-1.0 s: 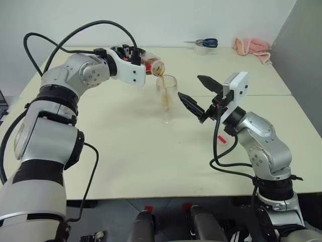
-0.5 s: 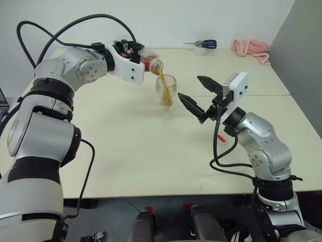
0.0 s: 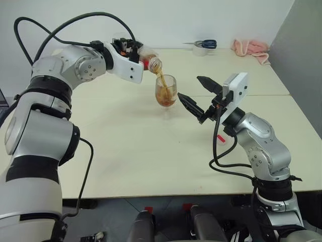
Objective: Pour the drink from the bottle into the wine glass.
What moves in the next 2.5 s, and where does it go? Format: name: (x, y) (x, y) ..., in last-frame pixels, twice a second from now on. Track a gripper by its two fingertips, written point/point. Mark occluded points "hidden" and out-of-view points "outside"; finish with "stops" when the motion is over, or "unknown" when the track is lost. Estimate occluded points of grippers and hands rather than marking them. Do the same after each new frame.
clear plastic bottle with red label: (137, 52) (139, 53) (141, 49) (134, 56) (115, 85) (103, 102)
left gripper: (142, 44)/(137, 59) (143, 44)/(139, 59) (140, 41)/(145, 55) (127, 53)/(142, 62) (107, 84)/(123, 86) (96, 102)/(112, 100)
right gripper: (177, 93)/(197, 77) (178, 93)/(197, 77) (178, 95)/(197, 79) (177, 107)/(194, 89) (177, 128)/(191, 107) (178, 139)/(189, 117)

